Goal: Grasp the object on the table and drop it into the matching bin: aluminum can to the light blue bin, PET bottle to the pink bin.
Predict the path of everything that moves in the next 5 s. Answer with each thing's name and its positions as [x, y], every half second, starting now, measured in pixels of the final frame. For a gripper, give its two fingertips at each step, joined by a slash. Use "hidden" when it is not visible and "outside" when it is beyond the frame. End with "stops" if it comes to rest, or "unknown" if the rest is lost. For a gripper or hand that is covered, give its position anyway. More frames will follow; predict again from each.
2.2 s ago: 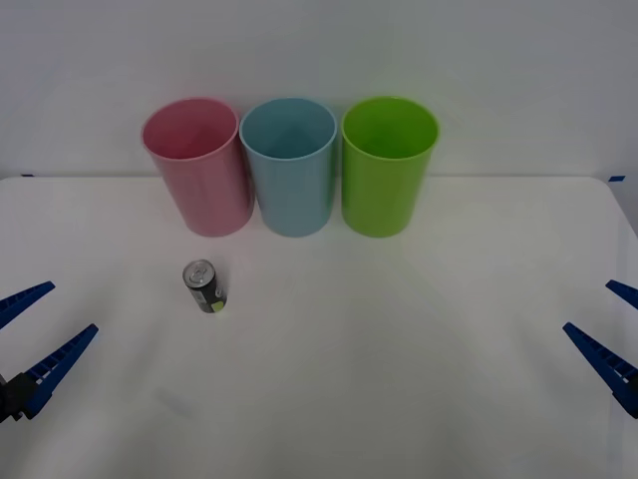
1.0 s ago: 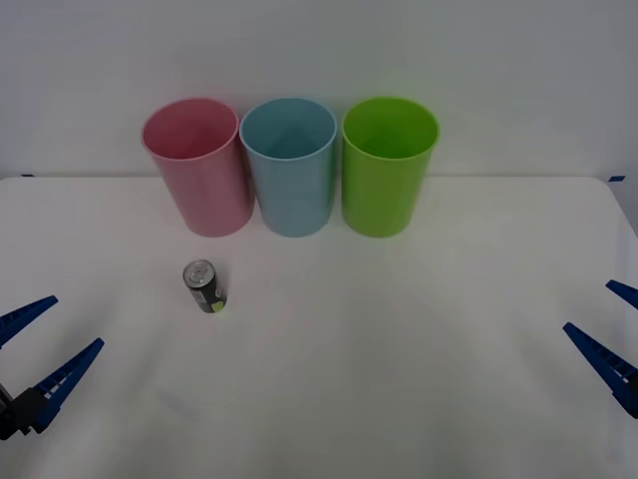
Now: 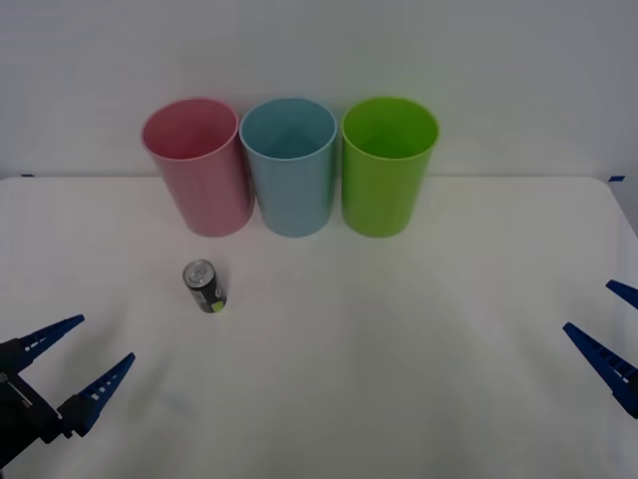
black aluminum soda can: [204, 286] [204, 286] [204, 286] [204, 286] [204, 286] [204, 286] [205, 287] [205, 287] [204, 287] [199, 287] [168, 282]
robot's left gripper: [130, 352]/[83, 317] [152, 339]/[105, 309] [173, 326]/[127, 300] [197, 311]/[154, 286] [214, 303]/[172, 277] [228, 295]/[187, 270] [237, 290]/[196, 265] [232, 286]/[203, 268] [218, 277]/[215, 275] [211, 276]/[208, 274] [185, 270]/[181, 268]

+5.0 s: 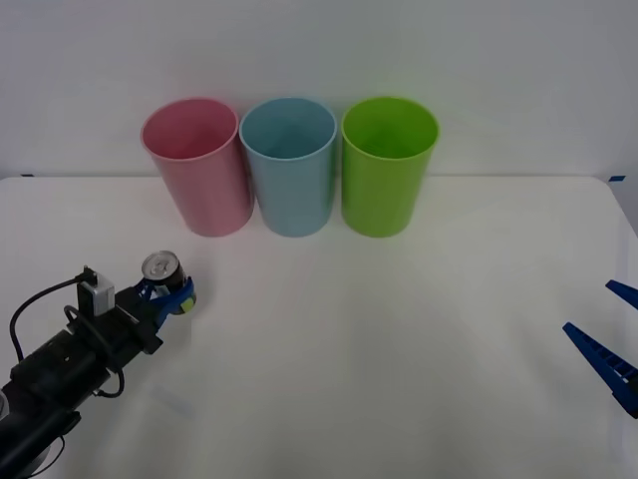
black aluminum soda can: [168, 282] [133, 264] [113, 222] [121, 169] [148, 120] [189, 85] [228, 57] [255, 44] [263, 38] hidden hidden
robot's left gripper: [185, 270]/[181, 268] [150, 253]/[146, 251] [129, 208]/[126, 206] [138, 149]/[134, 147] [164, 102]/[161, 101] [204, 66]/[201, 65] [244, 44]/[240, 43] [270, 31]/[266, 29] [277, 23]/[273, 22] [285, 25]/[265, 20] [307, 34]/[250, 18]

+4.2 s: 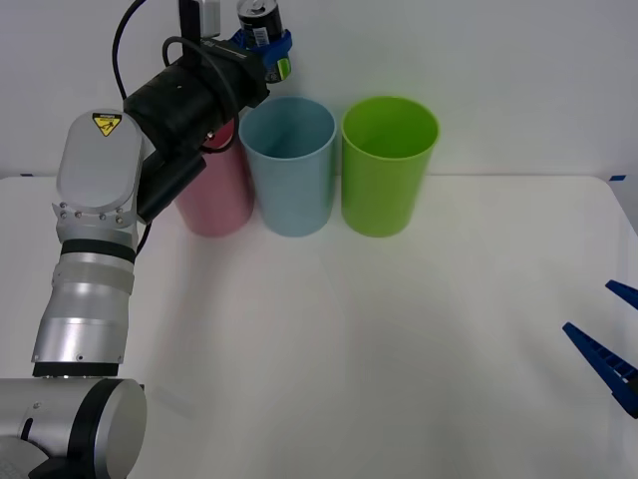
robot's left gripper: [277, 23]/[273, 22] [294, 28]/[257, 17] [305, 37]/[249, 23] [282, 54]/[230, 42] [233, 78]/[186, 67] [170, 109]/[127, 97] [117, 147]/[77, 132] [77, 197]/[40, 174] [50, 252]/[6, 218] [32, 291]/outside [26, 318]/outside

